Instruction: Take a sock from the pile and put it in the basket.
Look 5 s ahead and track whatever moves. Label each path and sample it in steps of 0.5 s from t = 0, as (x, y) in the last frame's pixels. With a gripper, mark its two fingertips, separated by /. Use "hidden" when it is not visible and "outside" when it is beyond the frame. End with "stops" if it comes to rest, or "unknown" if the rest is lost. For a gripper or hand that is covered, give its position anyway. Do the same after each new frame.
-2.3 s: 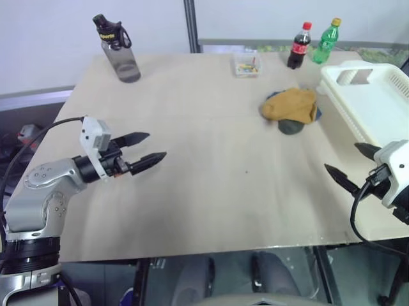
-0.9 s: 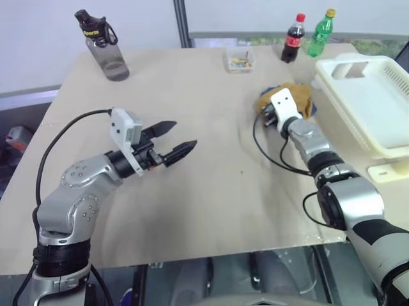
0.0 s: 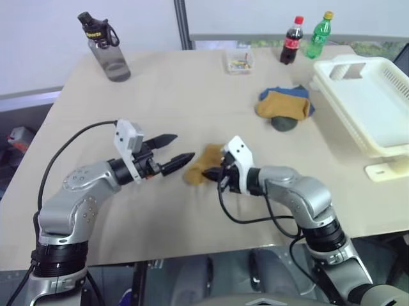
mustard yellow sock: (208, 164) (219, 170) (233, 176) (246, 182) (254, 185) (258, 186) (256, 185) (253, 186) stops
left gripper: (178, 136)/(195, 154) (190, 151)/(202, 165) (203, 166)/(209, 174) (214, 179)/(216, 182) (216, 175)/(219, 187) (224, 178)/(228, 188) (225, 177)/(228, 181) (223, 161)/(227, 172) (230, 159)/(237, 174) (221, 144)/(231, 155) (204, 132)/(217, 141)
right gripper: (201, 173)/(204, 171) (221, 178)/(224, 176) (248, 181)/(250, 178) (273, 184)/(276, 181) (279, 185)/(288, 181) (281, 184)/(288, 180) (282, 186)/(285, 183) (280, 188)/(293, 182) (288, 167)/(306, 158) (278, 125)/(295, 116) (267, 109)/(279, 102)

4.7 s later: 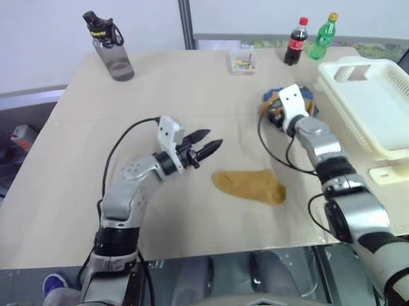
mustard yellow sock: (287, 107) (285, 107) (283, 106) (282, 106) (281, 106) stops
left gripper: (211, 130)/(223, 140) (199, 133)/(213, 141) (194, 135)/(208, 143) (192, 136)/(206, 144) (190, 138)/(204, 145) (191, 137)/(205, 144) (185, 142)/(199, 148) (183, 142)/(197, 148) (183, 143)/(198, 149) (190, 138)/(204, 145) (190, 136)/(204, 143)
right gripper: (267, 108)/(284, 99) (268, 109)/(275, 105) (265, 110)/(269, 107) (260, 111)/(263, 108) (254, 112)/(258, 109) (253, 107)/(267, 100) (261, 111)/(273, 105) (265, 110)/(268, 108) (284, 109)/(297, 102) (297, 116)/(307, 108) (300, 115)/(304, 112)

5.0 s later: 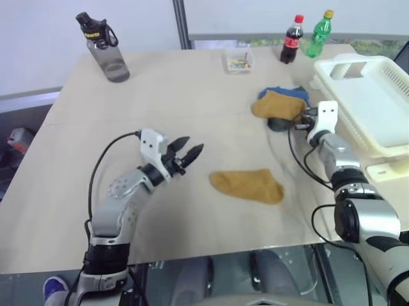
mustard yellow sock: (249, 185) (250, 185) (248, 186) (282, 183) (286, 184) (275, 187) (261, 191) (260, 188) stops
mustard yellow sock: (279, 106) (270, 106) (222, 137) (240, 152) (248, 156) (248, 156) (248, 156) (250, 157) (248, 155) (181, 117) (248, 160)
left gripper: (190, 136)/(204, 143) (190, 136)/(204, 143) (196, 137)/(209, 145) (191, 128)/(204, 135) (203, 145)/(221, 156) (202, 146)/(219, 157) (200, 148)/(217, 159) (208, 151)/(225, 163) (224, 154)/(226, 157) (181, 105)/(182, 108) (258, 164)/(260, 167)
right gripper: (300, 115)/(304, 112) (272, 117)/(275, 115) (223, 138)/(225, 136) (268, 163)/(270, 160) (261, 159)/(279, 154) (253, 176)/(262, 173) (242, 193)/(244, 189) (234, 178)/(245, 163) (259, 167)/(273, 153) (263, 157)/(277, 145) (276, 156)/(293, 146)

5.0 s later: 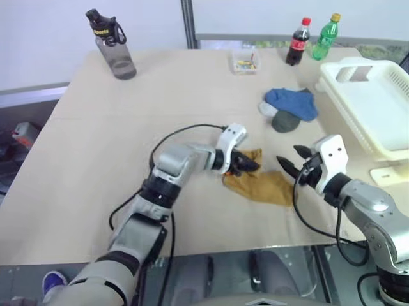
mustard yellow sock: (261, 187) (263, 188) (262, 188) (261, 188) (261, 187) (264, 189) (263, 188) (262, 188) (263, 189) (266, 189) (276, 186)
mustard yellow sock: (248, 160) (244, 162) (250, 169) (256, 175) (261, 182) (265, 186) (264, 186) (263, 186) (265, 187) (267, 187) (275, 182)
left gripper: (258, 164)/(260, 167) (212, 137)/(220, 144) (218, 149)/(224, 154) (224, 161)/(228, 165) (229, 171)/(232, 173) (221, 155)/(231, 165) (223, 155)/(232, 163) (226, 156)/(233, 162) (228, 184)/(232, 187) (242, 190)/(245, 193) (267, 171)/(269, 173)
right gripper: (276, 156)/(293, 146) (257, 153)/(272, 145) (267, 164)/(278, 158) (277, 176)/(284, 171) (285, 188)/(288, 185) (292, 182)/(306, 177) (282, 186)/(297, 177) (273, 189)/(287, 177) (270, 197)/(283, 185) (270, 197)/(283, 185) (273, 199)/(284, 186)

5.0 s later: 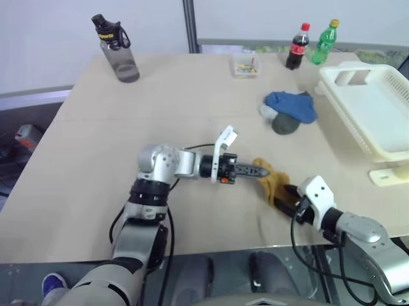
mustard yellow sock: (276, 186) (273, 186) (270, 186) (260, 185) (259, 183) (280, 187) (289, 191) (295, 192) (295, 191) (293, 189) (289, 185)
mustard yellow sock: (275, 182) (272, 182) (269, 182) (259, 182) (258, 180) (279, 185) (289, 188) (296, 189) (295, 188) (294, 187) (290, 183)
left gripper: (267, 171)/(269, 173) (261, 173)/(263, 176) (255, 176)/(258, 178) (240, 176)/(242, 178) (240, 173)/(242, 175) (270, 179)/(272, 182) (296, 184)/(299, 187) (305, 184)/(309, 190) (273, 171)/(278, 189) (251, 163)/(255, 190) (245, 159)/(250, 188)
right gripper: (273, 199)/(284, 186) (271, 193)/(283, 180) (269, 187)/(282, 174) (254, 178)/(267, 166) (263, 175)/(274, 161) (284, 182)/(298, 168) (296, 191)/(311, 178) (302, 195)/(318, 180) (292, 193)/(311, 183) (285, 191)/(303, 184) (285, 184)/(290, 182)

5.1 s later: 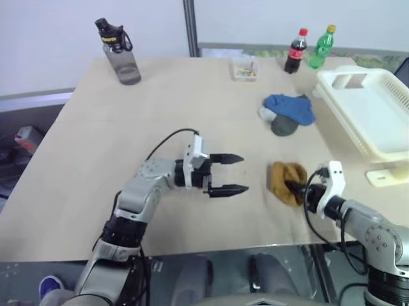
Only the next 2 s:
mustard yellow sock: (288, 184) (395, 76) (384, 112) (384, 113) (379, 112)
mustard yellow sock: (289, 182) (395, 75) (385, 110) (385, 110) (380, 109)
left gripper: (244, 159)/(249, 188) (267, 109)/(283, 133) (259, 105)/(277, 127) (236, 122)/(254, 140) (190, 140)/(204, 159)
right gripper: (284, 183)/(288, 181) (398, 79)/(401, 76) (383, 114)/(388, 109) (383, 130)/(396, 120) (318, 186)/(346, 170)

